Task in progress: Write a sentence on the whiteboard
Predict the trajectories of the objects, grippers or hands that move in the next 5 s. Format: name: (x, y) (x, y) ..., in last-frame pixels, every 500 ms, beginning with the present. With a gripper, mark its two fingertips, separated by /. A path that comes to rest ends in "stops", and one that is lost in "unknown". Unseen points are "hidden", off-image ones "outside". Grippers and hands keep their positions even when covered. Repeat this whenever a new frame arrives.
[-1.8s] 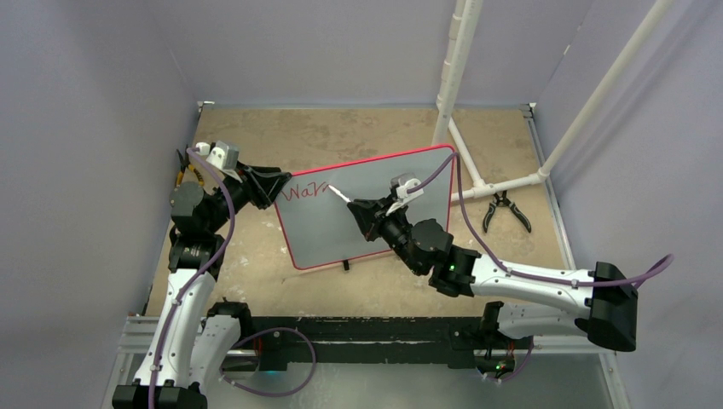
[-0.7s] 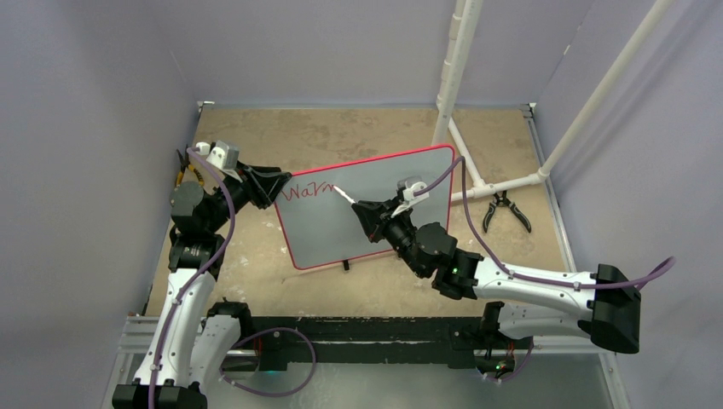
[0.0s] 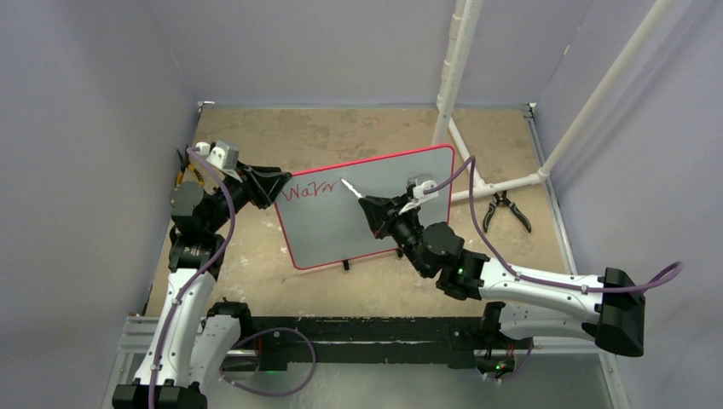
white marker with red tip: (354, 191) (354, 198) (356, 199) (357, 200) (361, 196) (361, 191) (359, 192) (361, 197) (365, 205) (370, 198) (368, 190)
robot's right gripper: (362, 197)/(365, 196) (362, 202)/(364, 201) (365, 204)/(367, 204) (363, 205)/(366, 204) (369, 201)/(371, 201) (370, 198)/(373, 198) (365, 196)/(368, 195) (370, 202)/(372, 201) (371, 208)/(373, 208) (378, 200)/(380, 199) (374, 195)/(376, 194)

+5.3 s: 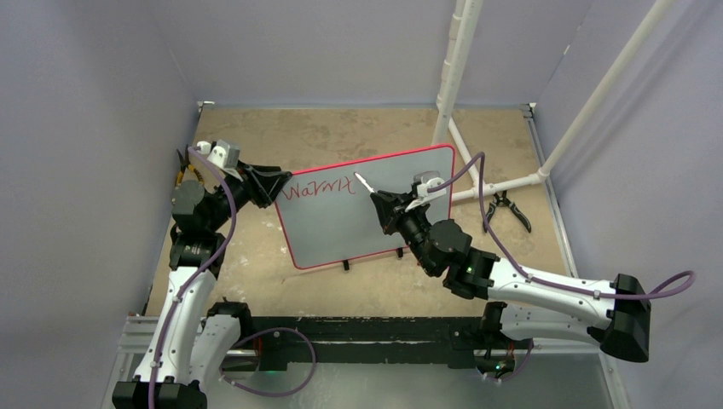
white marker with red tip: (367, 185) (368, 192) (369, 198) (369, 194) (371, 192) (376, 190) (375, 195) (374, 200) (382, 198) (391, 191) (393, 190)
robot's right gripper: (375, 190)/(377, 190) (376, 197)/(378, 196) (375, 204)/(377, 203) (377, 199)/(379, 198) (380, 197)/(382, 196) (384, 197)/(386, 196) (382, 200)/(384, 200) (382, 205)/(384, 204) (392, 201)/(394, 201) (399, 193)/(402, 192) (399, 196)/(401, 196)

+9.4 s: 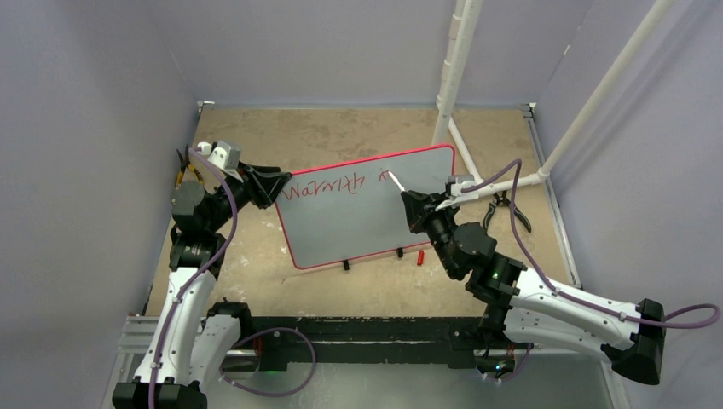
white marker with red tip: (399, 184) (399, 187) (399, 189) (399, 191) (403, 190) (415, 180) (421, 172) (413, 180) (409, 200) (409, 195) (410, 189)
robot's right gripper: (406, 190)/(408, 189) (408, 190)/(410, 190) (407, 194)/(409, 194) (407, 197)/(409, 197) (409, 197)/(411, 196) (428, 184)/(430, 184) (429, 178)/(431, 178) (422, 181)/(424, 181) (418, 201)/(420, 201) (414, 202)/(416, 201) (418, 196)/(420, 195)

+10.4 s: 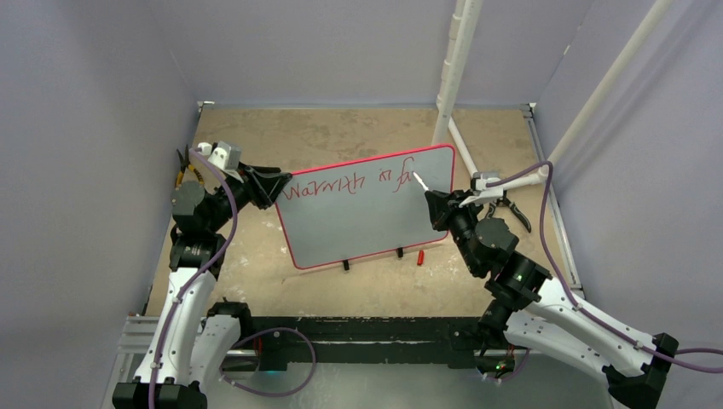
white marker with red tip: (423, 184) (423, 189) (426, 186) (429, 184) (429, 183) (429, 182) (430, 182) (434, 184) (438, 186) (439, 182) (438, 180)
robot's right gripper: (429, 190)/(432, 190) (430, 195)/(432, 195) (431, 188)/(433, 188) (436, 189)/(438, 189) (436, 193)/(438, 193) (436, 190)/(438, 190) (438, 187)/(440, 187) (441, 191)/(443, 191) (443, 195)/(445, 195) (444, 186)/(446, 186) (445, 185)/(447, 185)

